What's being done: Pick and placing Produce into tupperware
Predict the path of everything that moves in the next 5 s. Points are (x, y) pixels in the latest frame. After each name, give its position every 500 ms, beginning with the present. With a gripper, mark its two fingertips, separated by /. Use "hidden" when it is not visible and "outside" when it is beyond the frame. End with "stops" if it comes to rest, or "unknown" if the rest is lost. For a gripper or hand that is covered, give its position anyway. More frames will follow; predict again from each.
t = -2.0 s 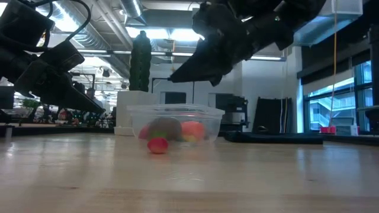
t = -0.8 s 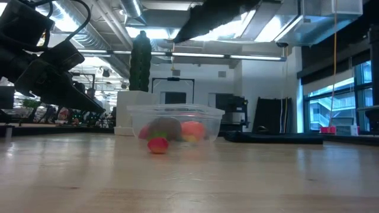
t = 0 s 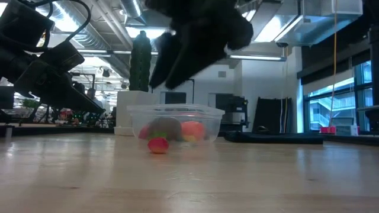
red strawberry: (158, 144) (158, 144) (158, 144) (158, 144) (156, 144) (151, 144) (147, 144) (147, 128) (155, 80) hidden hidden
robot's right gripper: (167, 87)/(151, 86) (163, 135)/(144, 124) (165, 154)/(146, 139) (167, 154)/(153, 144) (164, 152)/(153, 145) (158, 150)/(152, 145) (156, 148)/(155, 148) (150, 131)/(150, 131) (168, 87)/(168, 87) (183, 116)/(183, 116) (184, 118)/(184, 118)

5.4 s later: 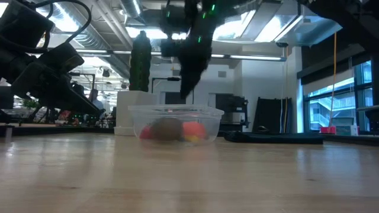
robot's left gripper: (100, 114)/(95, 113) (99, 116)/(94, 113) (98, 116)/(92, 113) (98, 116)/(92, 114) (98, 116)/(92, 114) (98, 116)/(92, 114) (96, 119)/(91, 116) (91, 126)/(86, 124) stops
robot's right gripper: (181, 96)/(181, 100) (195, 19)/(190, 37) (218, 7)/(208, 39) (243, 20)/(231, 60) outside/(282, 36) outside outside outside outside outside outside

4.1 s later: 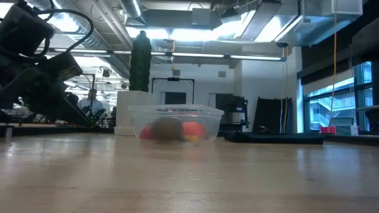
robot's left gripper: (91, 126)/(86, 124) (91, 126)/(86, 124) (91, 126)/(86, 124) (91, 126)/(86, 124) (89, 128)/(84, 125) (89, 129)/(83, 126) (89, 129)/(84, 126) (89, 129)/(84, 126) (89, 129)/(84, 126) (95, 120)/(90, 116) (120, 63)/(112, 53)
robot's right gripper: outside outside outside outside (219, 56)/(219, 56) (187, 88)/(187, 88) (183, 118)/(183, 118) (186, 131)/(186, 131) (193, 132)/(194, 132) (174, 62)/(177, 68) outside/(202, 10)

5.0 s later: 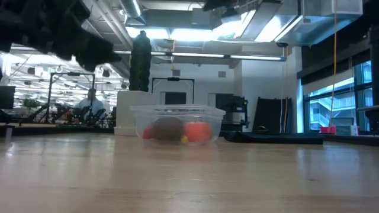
robot's left gripper: (120, 63)/(112, 53) (119, 45)/(114, 36) (112, 42)/(114, 38) (106, 49)/(109, 48) (104, 53)/(107, 52) (100, 68)/(102, 67) stops
robot's right gripper: outside/(202, 10) (261, 19)/(257, 28) (276, 49)/(275, 54) (283, 59)/(285, 62) (287, 61)/(290, 64) (288, 66)/(291, 68) (288, 65)/(290, 68) (287, 62)/(290, 66) (285, 67)/(288, 71) (286, 63)/(289, 68) (286, 63)/(289, 68)

